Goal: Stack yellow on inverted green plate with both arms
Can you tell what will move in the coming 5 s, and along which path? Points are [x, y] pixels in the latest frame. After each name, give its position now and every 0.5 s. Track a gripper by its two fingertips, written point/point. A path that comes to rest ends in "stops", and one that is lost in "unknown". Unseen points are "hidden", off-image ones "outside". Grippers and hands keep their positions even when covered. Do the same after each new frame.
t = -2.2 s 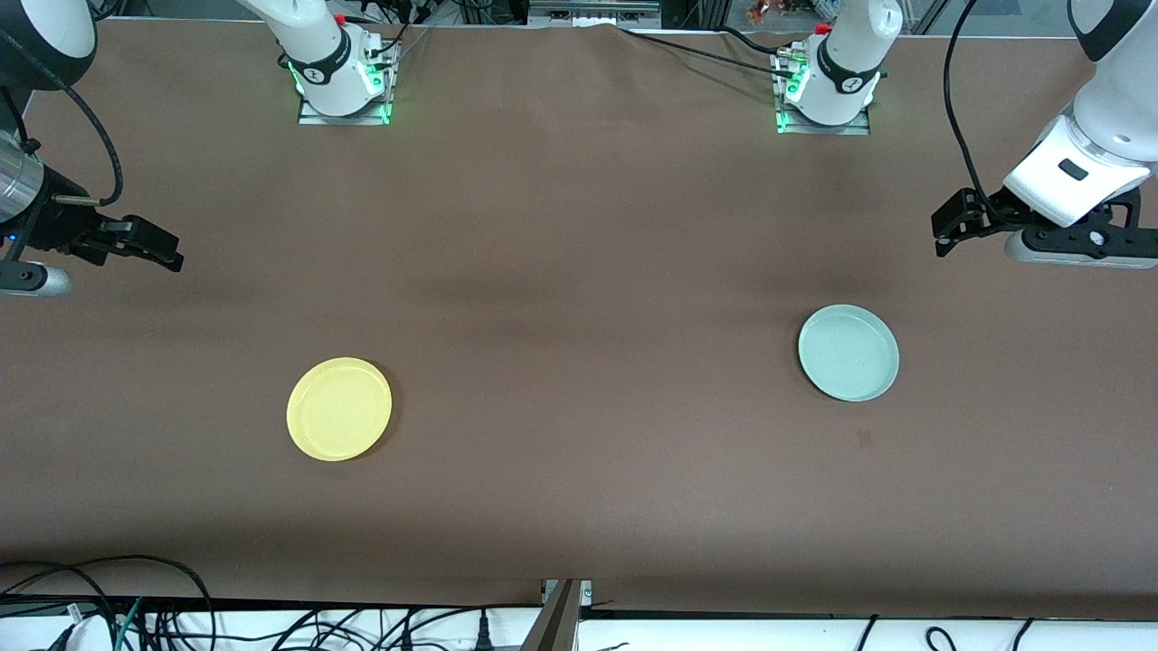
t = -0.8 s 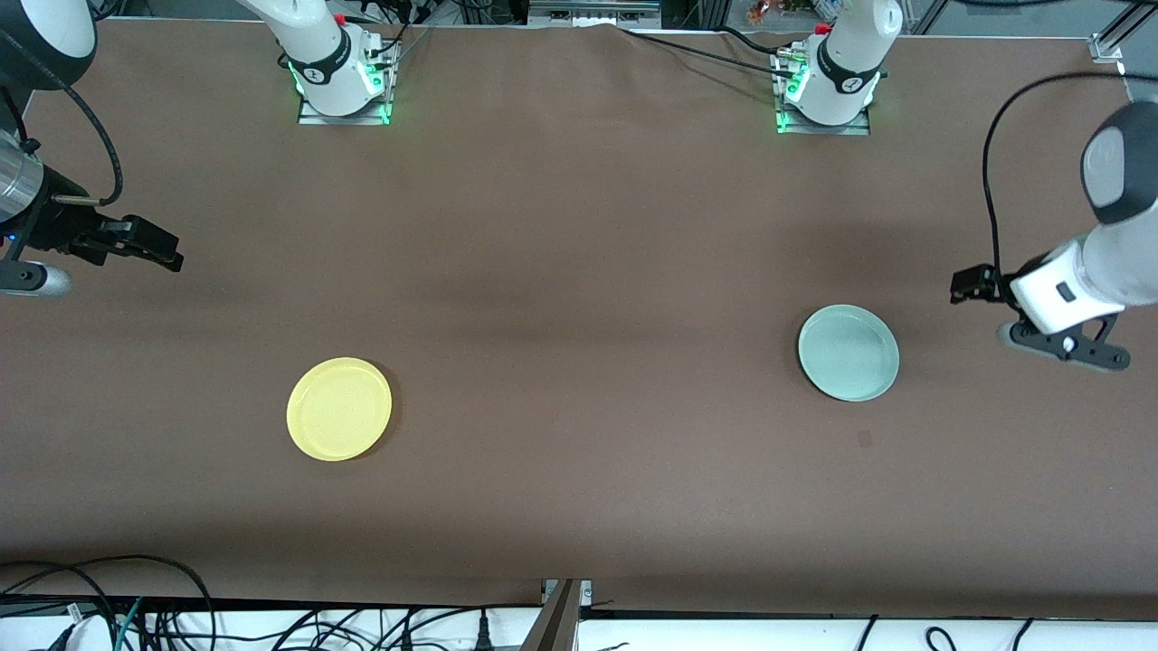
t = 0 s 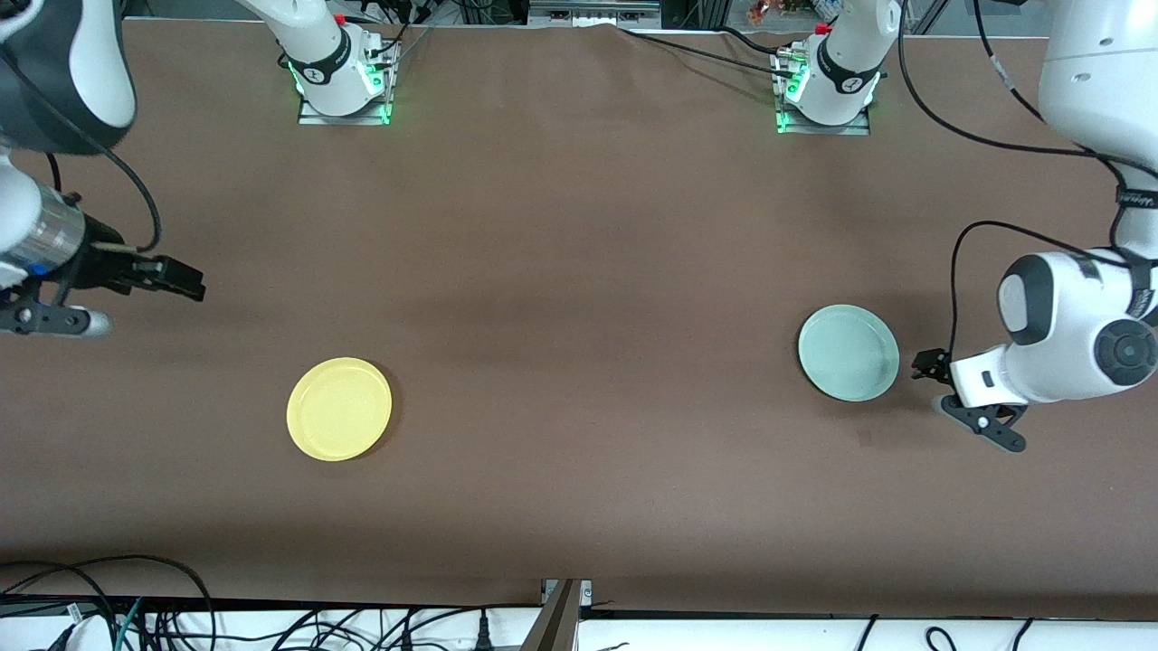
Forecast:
yellow plate: [338, 409] [338, 409] [338, 409] [338, 409] [338, 409] [338, 409] [337, 410] [340, 417] [344, 432] [343, 443] [355, 439]
pale green plate: [849, 353] [849, 353] [849, 353] [848, 355] [820, 360] [783, 365] [763, 362] [701, 340] [684, 325] [622, 306] [617, 316]
robot's left gripper: [916, 374]/[962, 402] [880, 371]/[921, 398] [877, 374]/[901, 392] [890, 384]/[892, 385] [877, 395]/[878, 397] [830, 394]/[831, 395] [788, 384]/[789, 385] [715, 336]/[716, 337] [680, 310]/[688, 309] [580, 294]/[621, 301] [552, 315]/[601, 321]
robot's right gripper: [132, 290]/[199, 296] [169, 332]/[227, 340] [212, 360]/[265, 364] [224, 388]/[273, 380] [252, 404]/[300, 397] [270, 415]/[302, 413] [287, 416]/[293, 416] [291, 417]/[293, 417] [295, 424]/[296, 424] [291, 428]/[292, 428] [304, 422]/[306, 422]

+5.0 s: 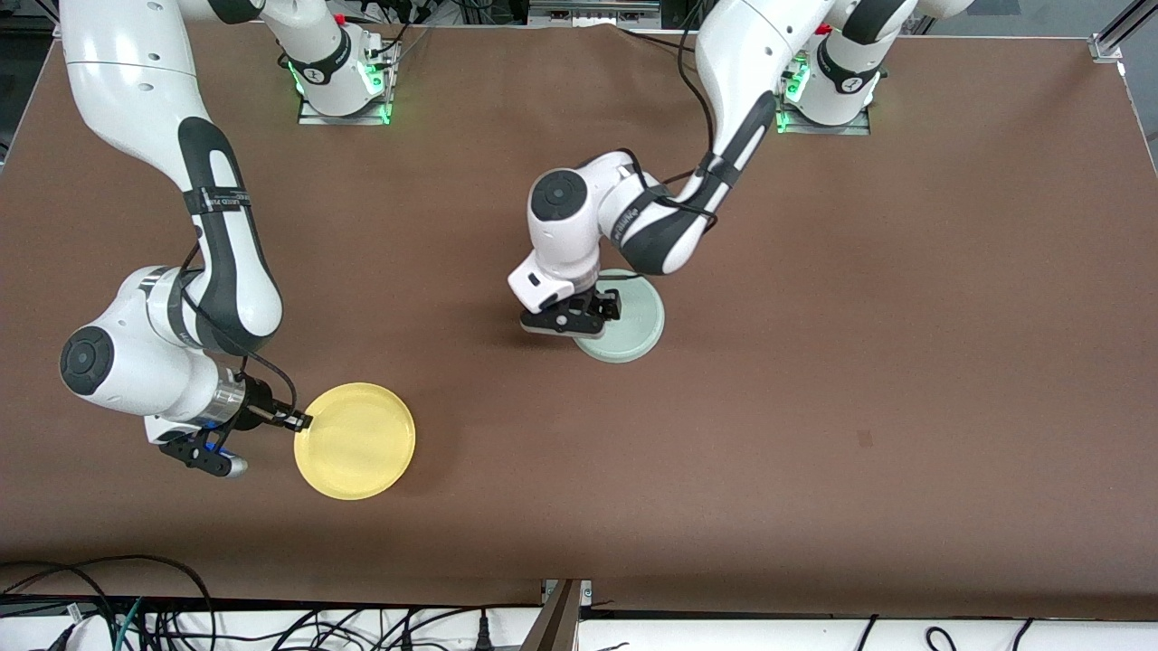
yellow plate: [355, 439] [402, 435] [504, 404] [577, 363] [623, 323] [623, 307] stops
robot's left gripper: [552, 315]/[601, 321] [641, 340]/[698, 339] [825, 333]/[897, 335] [927, 264]/[1008, 265] [968, 251]/[1042, 254] [961, 237]/[1035, 241] [960, 236]/[1034, 239] [955, 235]/[1029, 239] [951, 234]/[1024, 239] stops
robot's right gripper: [304, 422]/[306, 422] [352, 415]/[353, 415] [453, 386]/[454, 386] [547, 339]/[548, 339] [584, 293]/[585, 294] [581, 281]/[583, 282] [578, 282]/[582, 284] [564, 272]/[593, 291] [494, 291]/[534, 322] [365, 287]/[408, 328] [250, 295]/[298, 336]

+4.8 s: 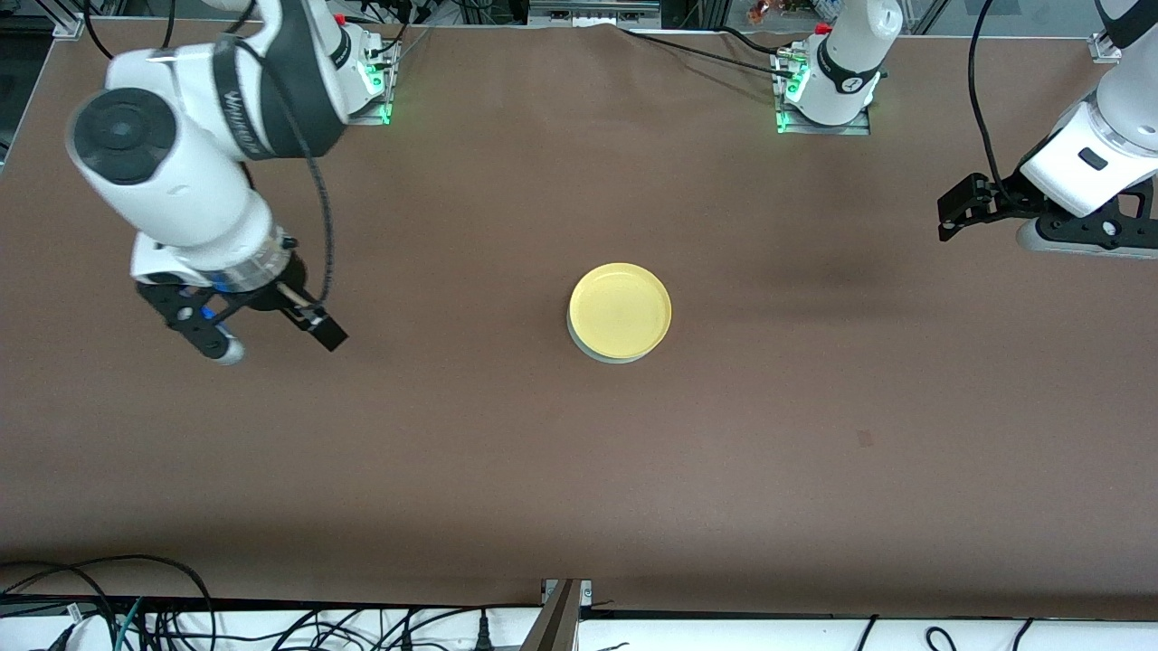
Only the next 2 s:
robot's right gripper: [291, 301]/[336, 343] [166, 256]/[221, 288] [123, 211]/[185, 222] [148, 195]/[214, 201] [146, 195]/[213, 200]

